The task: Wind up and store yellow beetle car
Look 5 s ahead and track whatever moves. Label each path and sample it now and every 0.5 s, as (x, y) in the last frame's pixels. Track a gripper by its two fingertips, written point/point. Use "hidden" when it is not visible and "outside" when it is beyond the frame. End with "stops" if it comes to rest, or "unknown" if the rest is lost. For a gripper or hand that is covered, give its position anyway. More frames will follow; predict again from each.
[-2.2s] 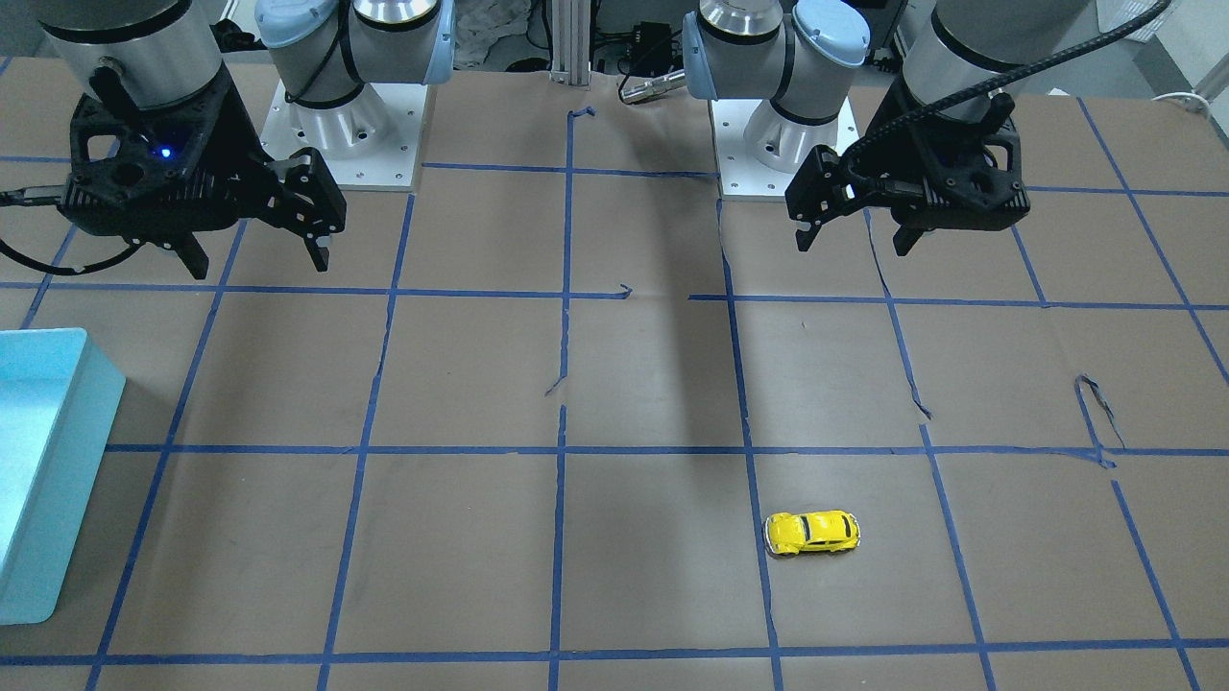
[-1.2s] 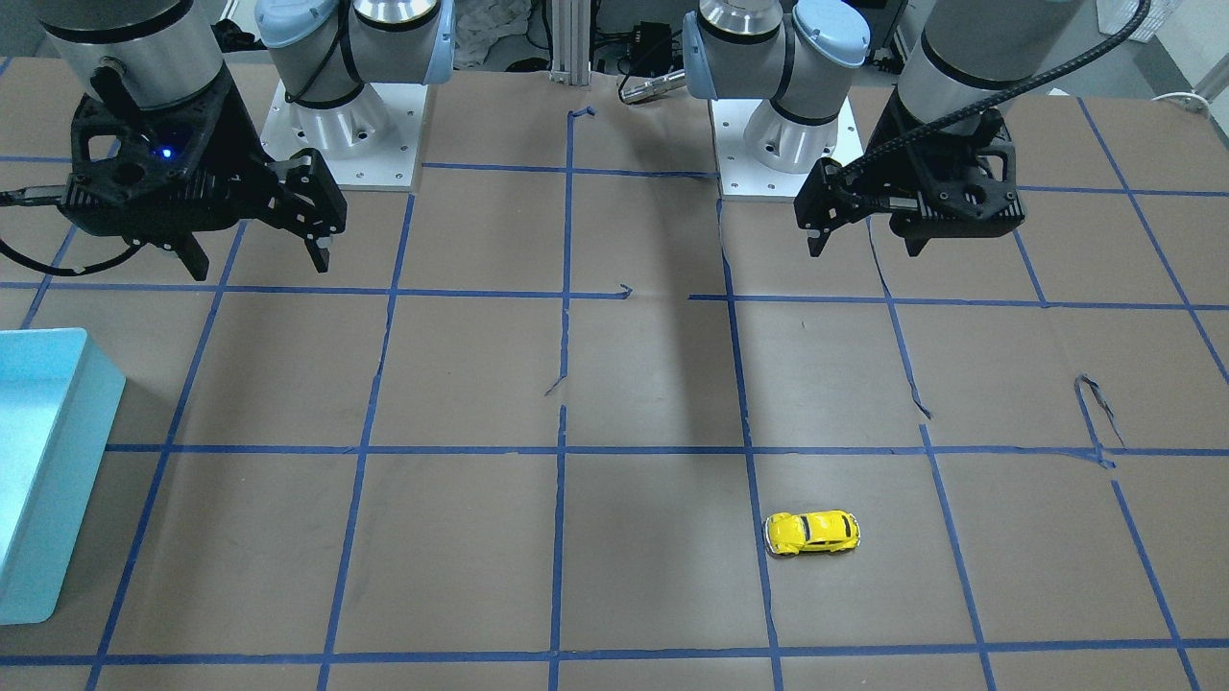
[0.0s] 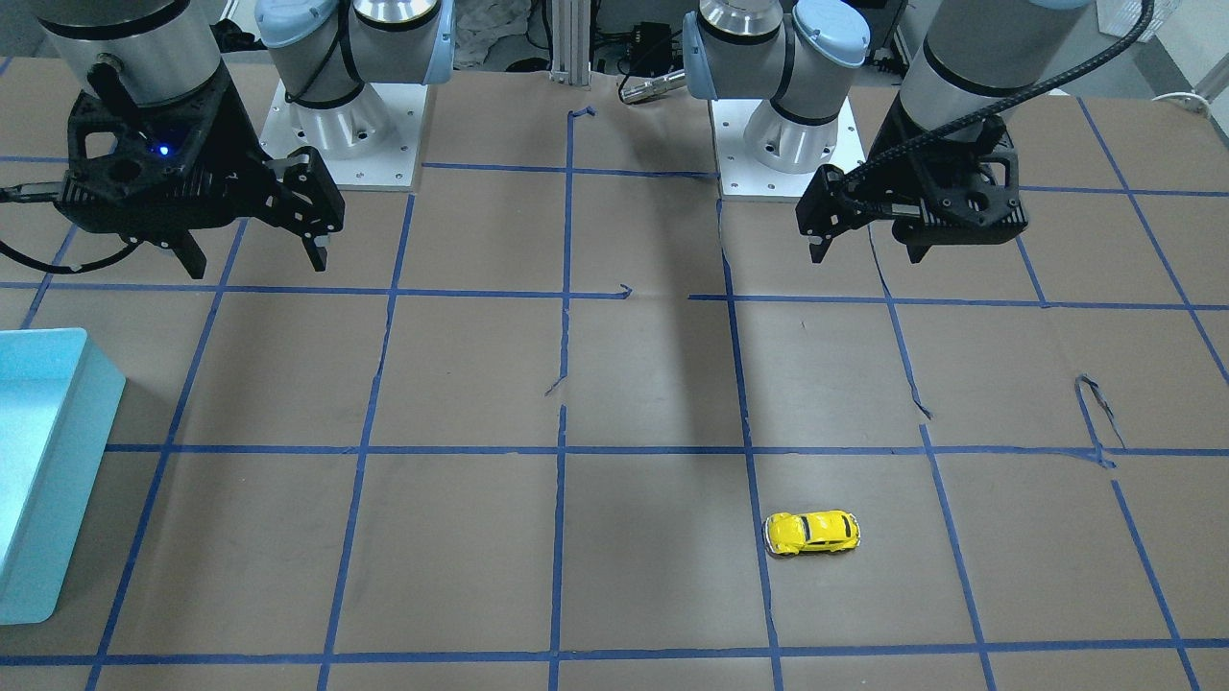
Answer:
robot's left gripper: (900, 260)/(812, 260) (900, 262)/(813, 263) (898, 266)/(811, 266) (908, 290)/(822, 294) (901, 314)/(835, 349) (880, 346)/(854, 410) (859, 420)/(862, 493) (837, 459)/(844, 531) (822, 475)/(830, 545) (818, 484)/(827, 554) (818, 494)/(826, 554)

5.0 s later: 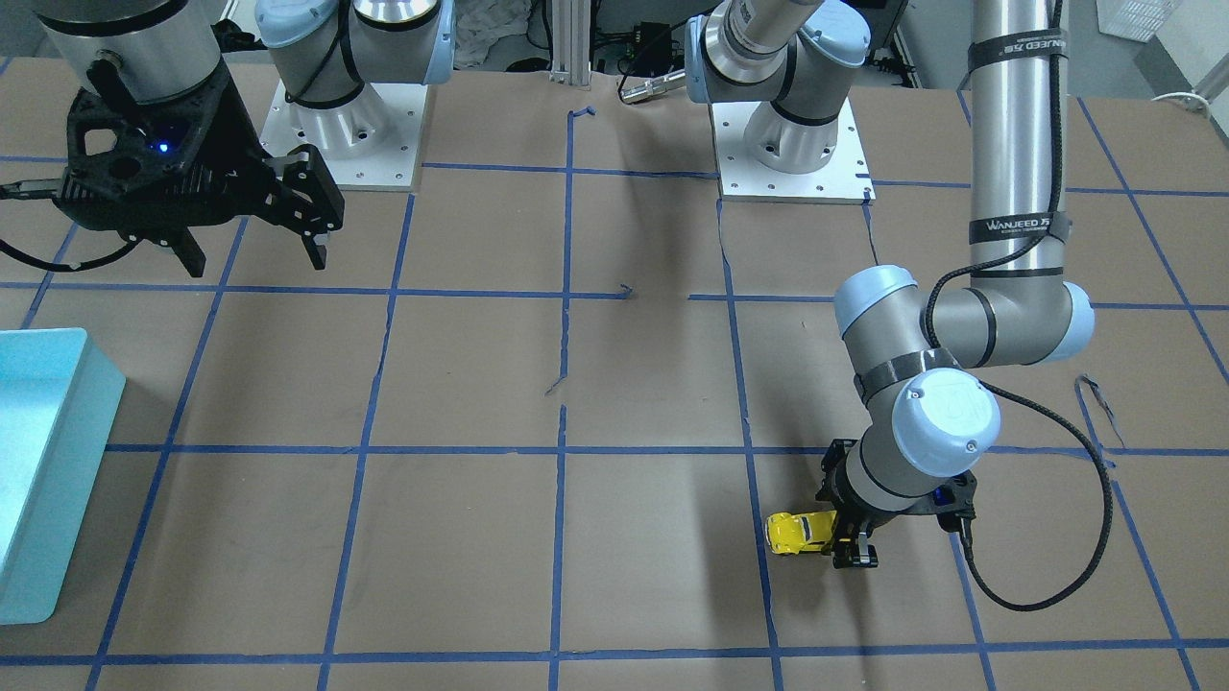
yellow beetle toy car: (812, 532) (797, 534) (781, 533) (764, 529) (751, 526) (767, 528) (818, 529) (868, 530) (837, 524) (786, 517) (638, 503)
robot's left gripper: (818, 493)/(826, 555) (816, 512)/(820, 546) (779, 520)/(784, 555) (752, 514)/(756, 548) (762, 508)/(765, 542) (777, 512)/(780, 545) (821, 518)/(825, 551) (872, 515)/(876, 548) (928, 512)/(931, 545) (949, 496)/(960, 564) (968, 486)/(966, 555)

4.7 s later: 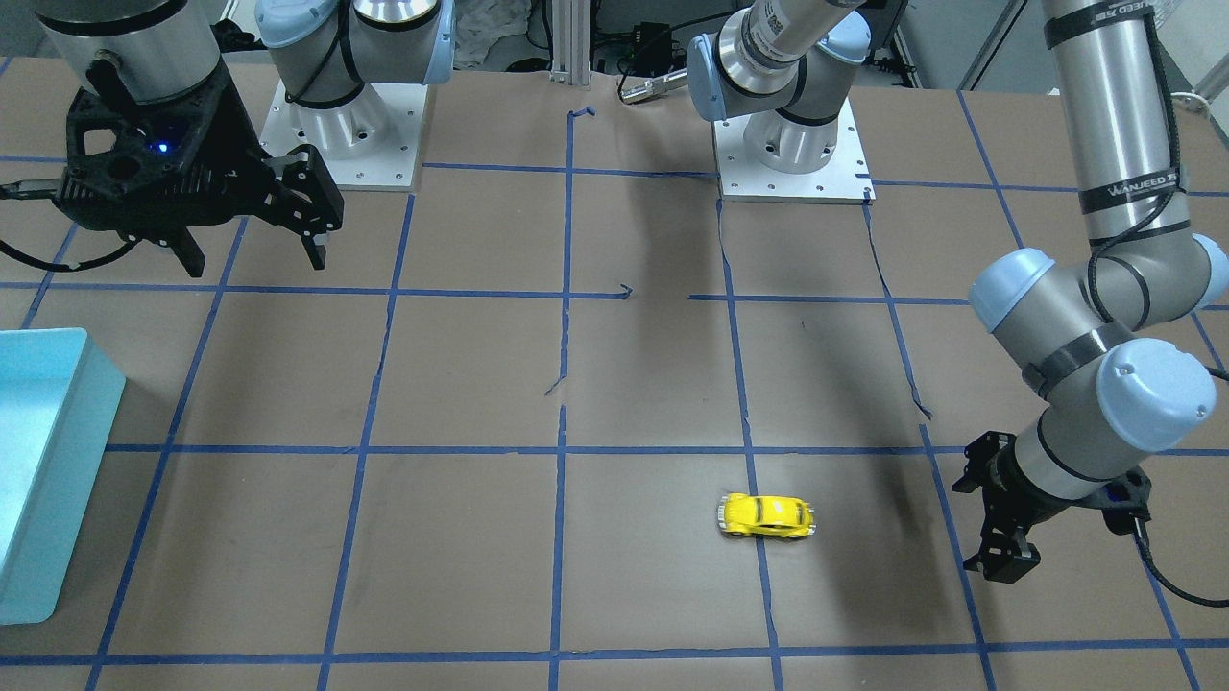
yellow beetle toy car: (766, 514) (554, 495) (342, 476) (181, 461) stops
robot's left gripper: (953, 494)/(963, 564) (972, 475)/(955, 541) (972, 426)/(924, 477) (982, 353)/(911, 387) (957, 267)/(870, 283) (931, 255)/(838, 261) (924, 256)/(830, 256) stops
robot's right gripper: (317, 262)/(206, 269) (316, 262)/(206, 268) (317, 262)/(207, 269) (321, 263)/(211, 271) (320, 269)/(213, 292) (250, 312)/(165, 371) (179, 367)/(134, 446) (170, 421)/(155, 497) (161, 417)/(153, 487) (179, 408)/(169, 476) (187, 425)/(177, 482)

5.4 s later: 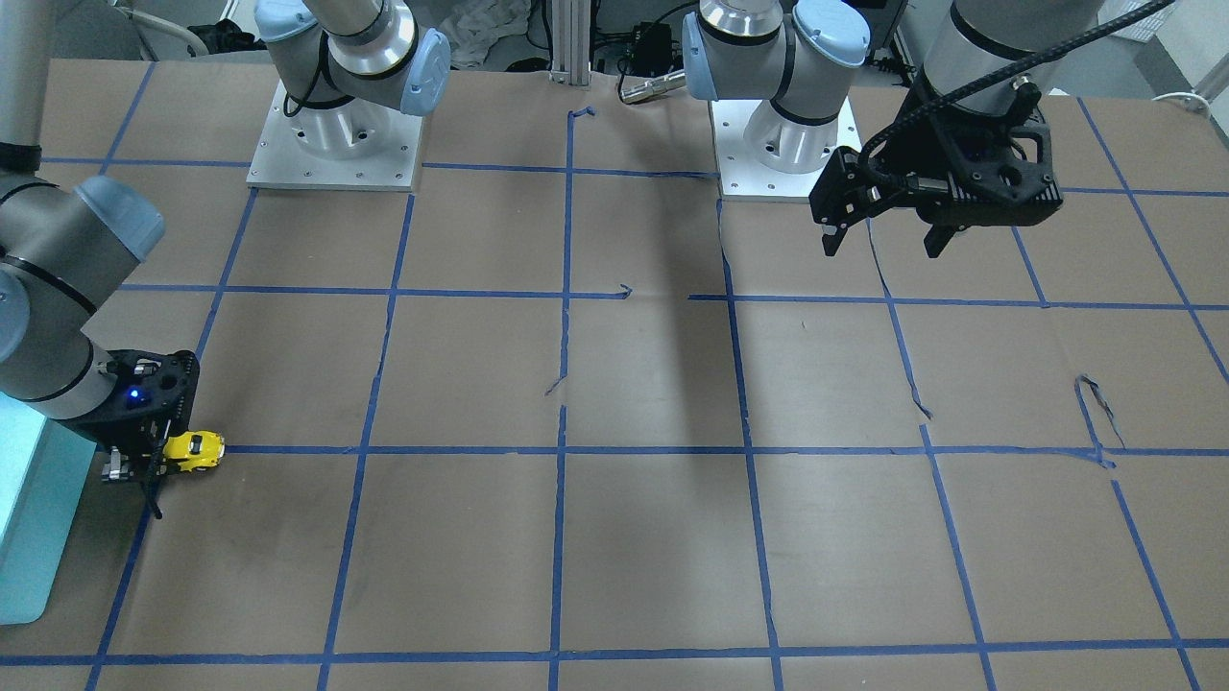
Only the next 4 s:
yellow beetle toy car: (177, 453) hidden hidden hidden (2, 478) stops
robot's right gripper: (181, 434)/(174, 466) (107, 397)/(94, 434) outside outside outside outside outside (217, 294)/(139, 364) (361, 281)/(263, 322)

